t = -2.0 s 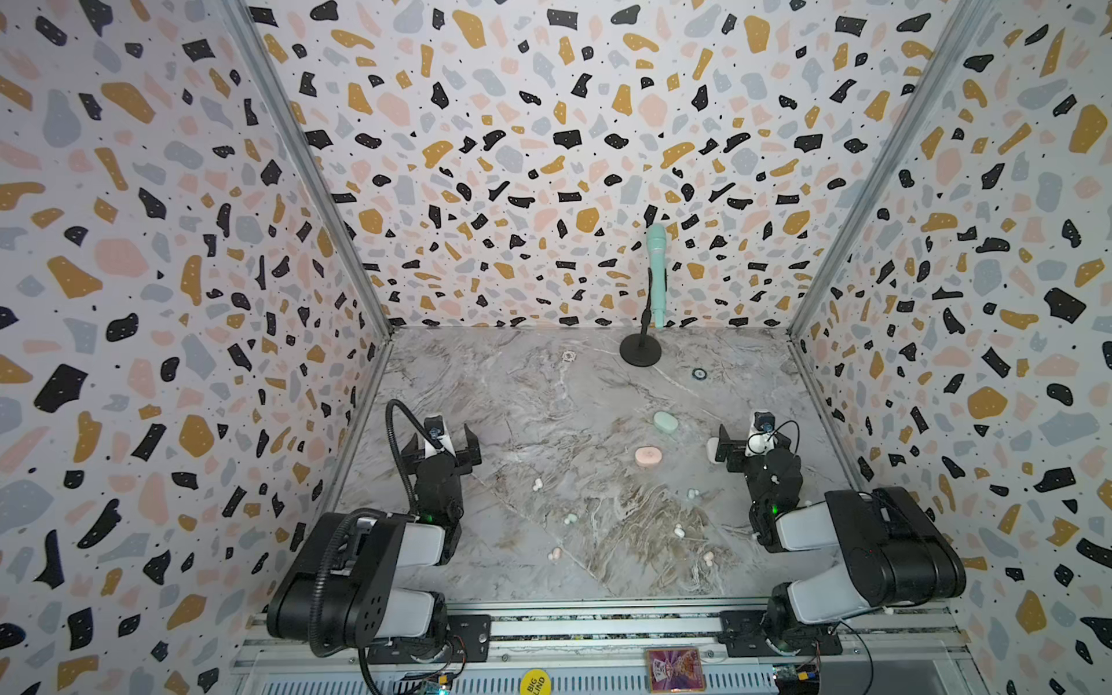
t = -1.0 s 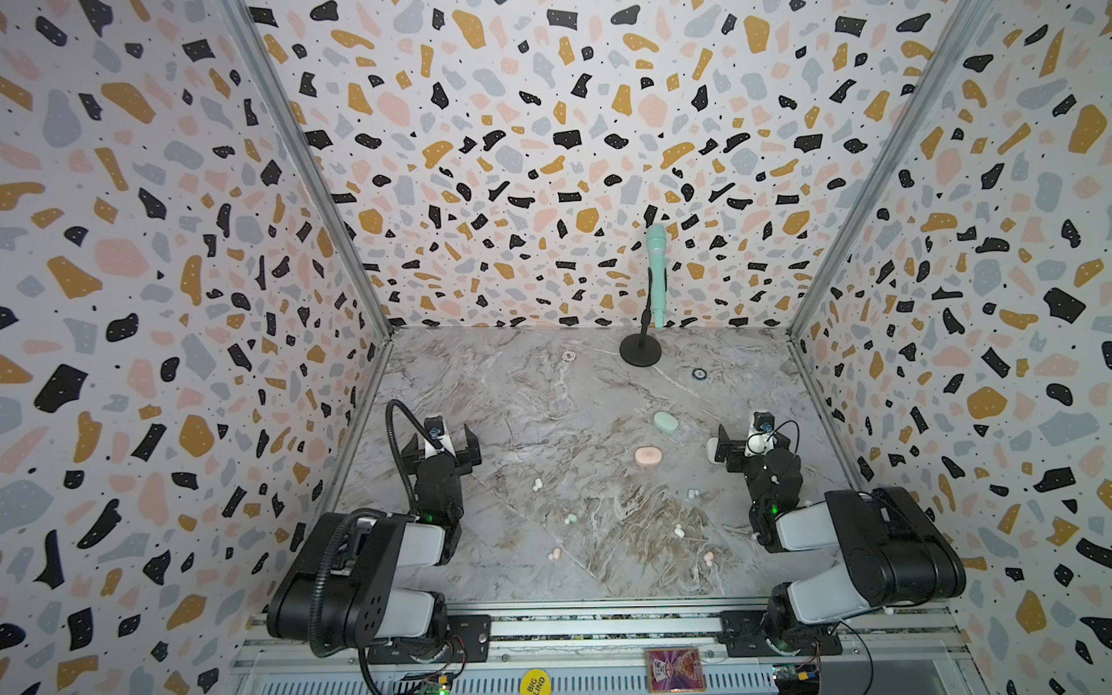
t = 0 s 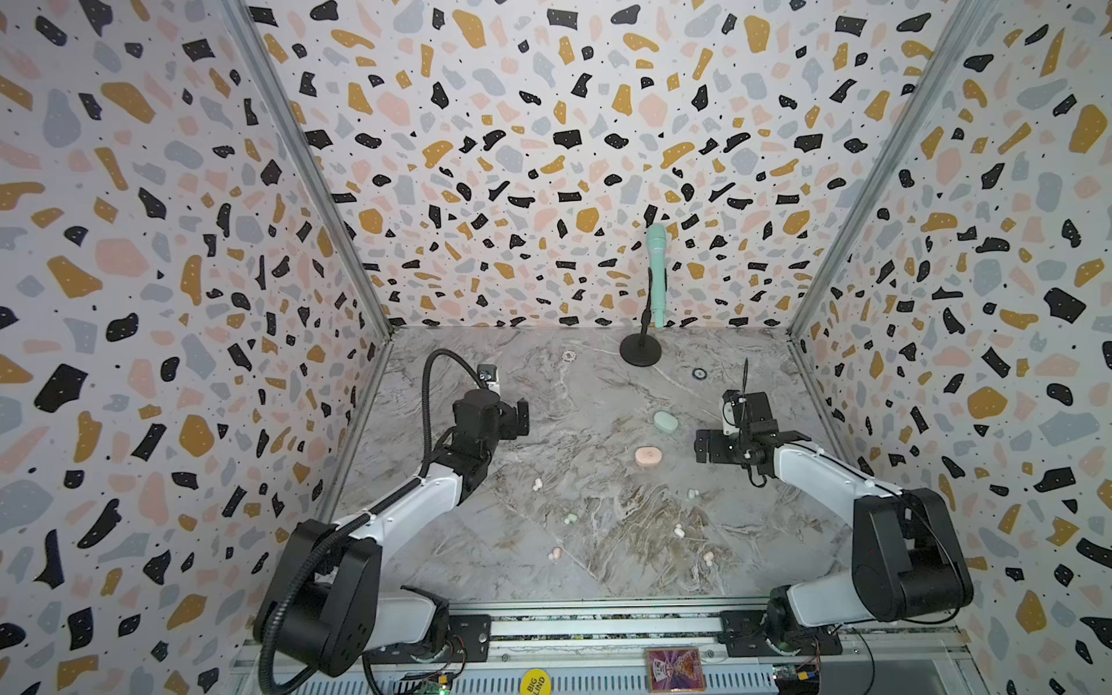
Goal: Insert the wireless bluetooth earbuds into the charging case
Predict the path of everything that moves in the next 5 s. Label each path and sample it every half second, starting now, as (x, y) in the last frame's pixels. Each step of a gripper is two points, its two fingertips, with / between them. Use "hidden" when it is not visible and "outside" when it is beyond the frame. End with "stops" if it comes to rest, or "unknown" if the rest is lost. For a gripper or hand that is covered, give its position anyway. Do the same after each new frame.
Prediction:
white charging case: hidden hidden (718, 443) (720, 442) (722, 444) (720, 444) (719, 445) (719, 445) (719, 445) (680, 431) (643, 429)
robot's left gripper: (475, 400)/(521, 402) (485, 407)/(529, 409) (486, 408)/(529, 410) (487, 410)/(530, 411) (488, 408)/(532, 409) (488, 408)/(532, 410) (488, 409)/(531, 410) (488, 410)/(531, 411) (502, 407)/(544, 412) (570, 419)/(605, 444) (603, 417)/(630, 454)
robot's right gripper: (698, 444)/(738, 446) (706, 464)/(747, 467) (726, 458)/(769, 464) (723, 433)/(765, 446) (711, 435)/(749, 454) (708, 433)/(737, 451) (709, 434)/(733, 449) (710, 434)/(731, 448) (708, 437)/(731, 449) (677, 424)/(701, 430) (628, 422)/(651, 420)

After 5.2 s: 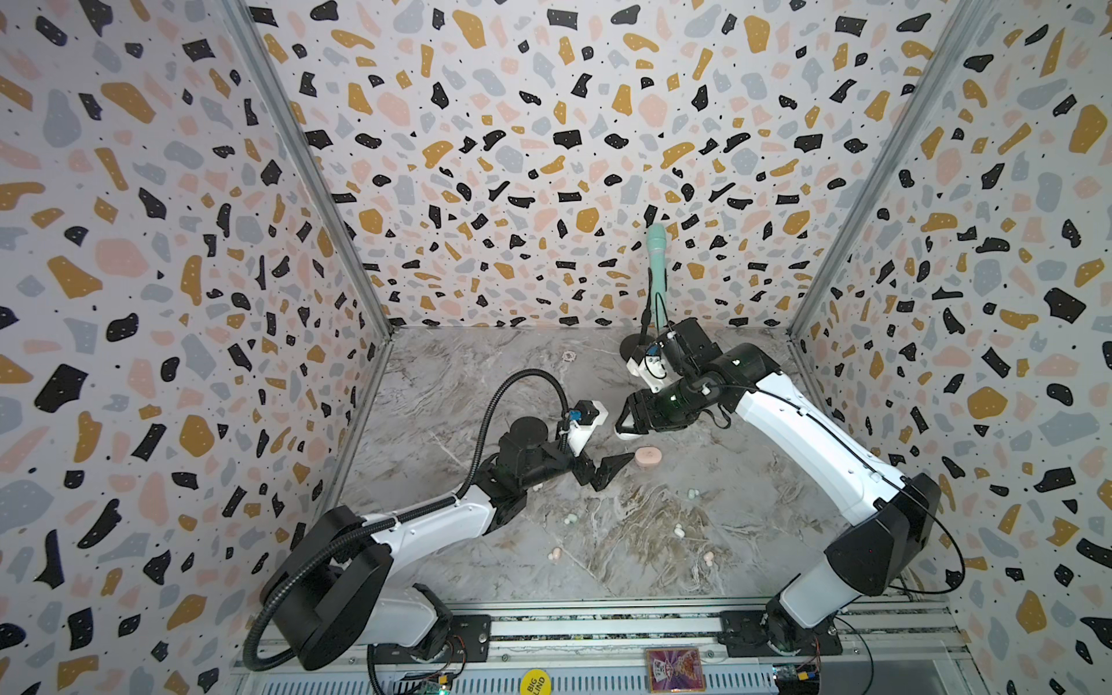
robot's left gripper: (605, 418)/(632, 456) (610, 418)/(633, 454) (617, 421)/(636, 455) (621, 427)/(636, 455) stops

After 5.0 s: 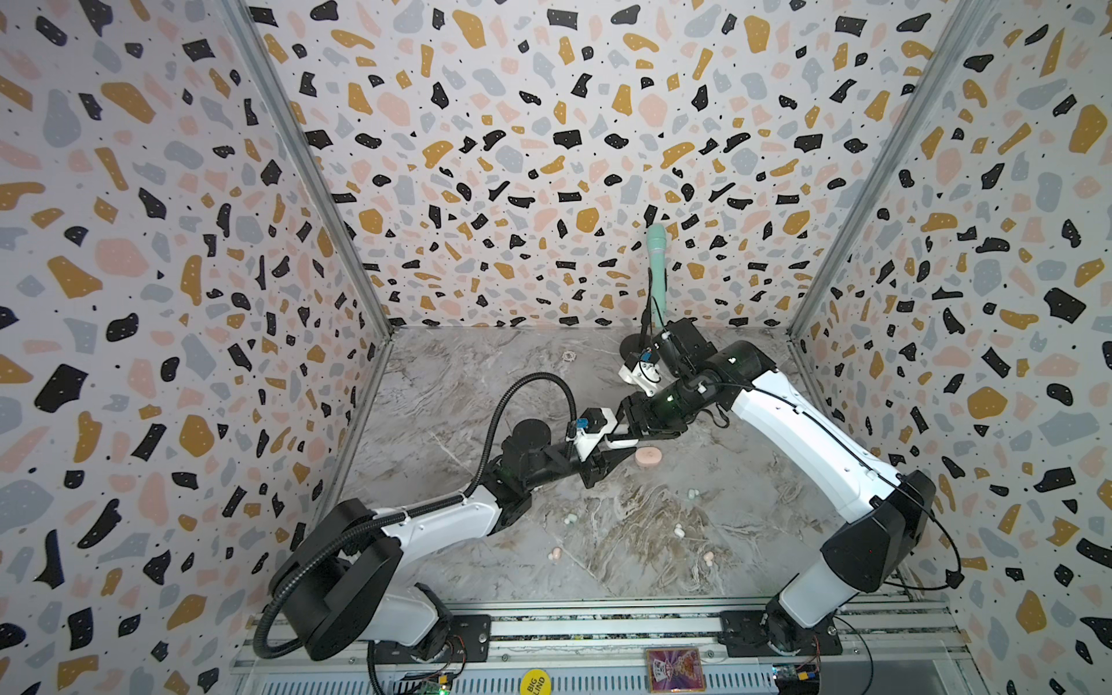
white charging case: (622, 440) (623, 441) (625, 442) (625, 444) (626, 447) (627, 448) (628, 453) (629, 460) stops
robot's left gripper: (625, 431)/(636, 450) (627, 433)/(636, 452) (628, 434)/(637, 454) (629, 436)/(637, 455) (629, 439)/(637, 459) (630, 439)/(637, 459) (633, 443)/(640, 463) (637, 460)/(642, 479) (637, 465)/(642, 484) stops
robot's right gripper: (608, 437)/(630, 438) (610, 439)/(632, 440) (612, 439)/(634, 440) (613, 439)/(635, 441) (614, 442)/(635, 445) (617, 442)/(637, 445) (622, 437)/(647, 441) (653, 470)/(677, 450) (637, 473)/(655, 444) (631, 487)/(647, 455) (631, 483)/(649, 453)

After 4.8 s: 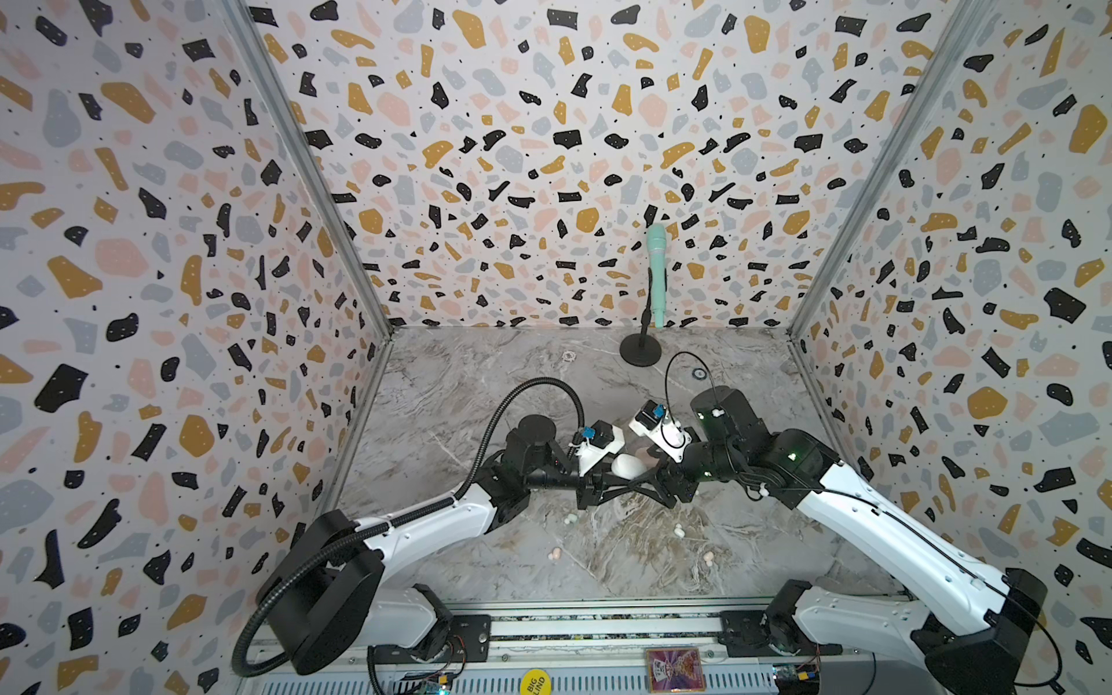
white charging case: (627, 466) (624, 467) (624, 465) (628, 461) (621, 459) (601, 460) (589, 459) stops
white earbud: (679, 532) (679, 532) (679, 532) (679, 532) (679, 532) hidden (678, 535) (669, 527) (660, 520) (658, 521) (651, 519)
robot's left gripper: (635, 467)/(639, 487) (634, 469)/(638, 489) (632, 470)/(636, 489) (635, 469)/(639, 488) (630, 469)/(636, 487) (606, 465)/(615, 481) (594, 462)/(605, 478) stops
robot's right gripper: (631, 484)/(648, 454) (632, 479)/(649, 451) (638, 456)/(660, 430) (639, 449)/(665, 421) (664, 440)/(696, 423) (659, 525)/(694, 527) (652, 532)/(688, 536) (640, 527)/(672, 534) (623, 504)/(654, 512) (634, 518)/(669, 525) (625, 515)/(658, 522)

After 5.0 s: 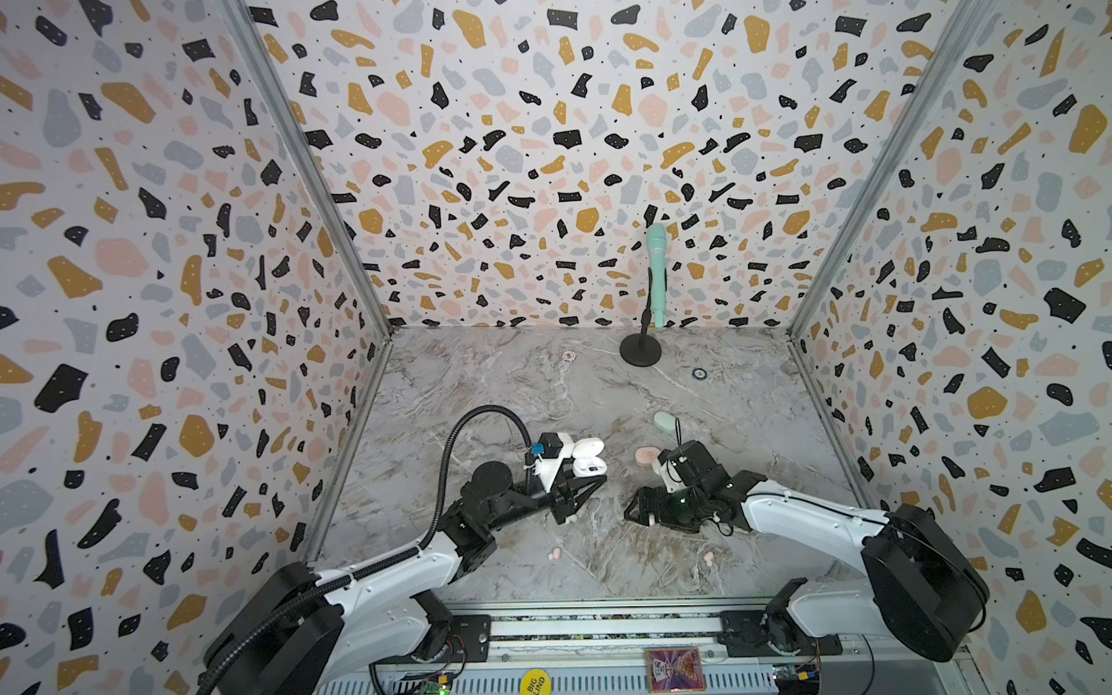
white charging case: (589, 457) (589, 457) (587, 455) (563, 450) (558, 447) stops
white earbud: (652, 520) (643, 514) hidden hidden (625, 511) hidden (631, 506) hidden hidden hidden (619, 499)
robot's left gripper: (594, 461)/(604, 477) (594, 461)/(604, 477) (592, 460)/(603, 475) (569, 454)/(581, 467) (564, 450)/(577, 463) stops
robot's right gripper: (626, 516)/(659, 522) (613, 502)/(645, 508) (629, 517)/(656, 518) (616, 517)/(638, 519) (606, 500)/(627, 501) (614, 519)/(633, 514) (653, 497)/(671, 492) (627, 503)/(649, 499) (619, 513)/(641, 513) (617, 504)/(636, 508) (606, 487)/(622, 492)

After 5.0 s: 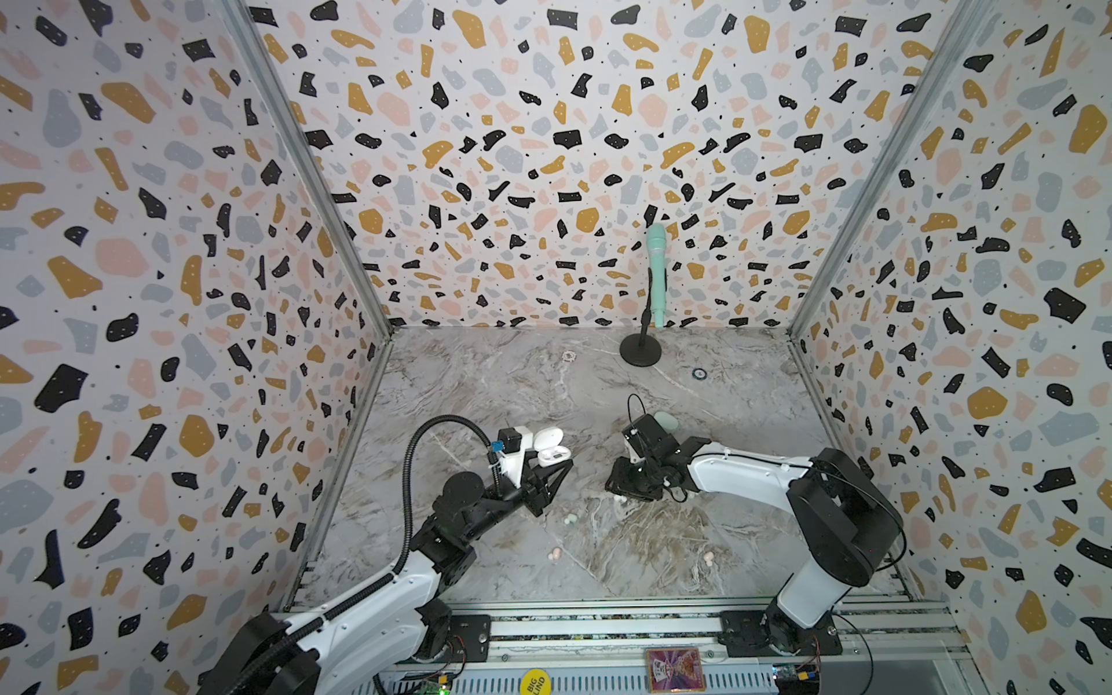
robot's right gripper: (606, 487)/(622, 491) (608, 492)/(625, 491) (611, 502)/(625, 500) (624, 501)/(631, 500) (652, 499)/(666, 503) (642, 504)/(658, 506) (624, 519)/(645, 514) (632, 512)/(653, 504) (639, 506)/(661, 498) (643, 502)/(666, 496) (629, 490)/(651, 493)

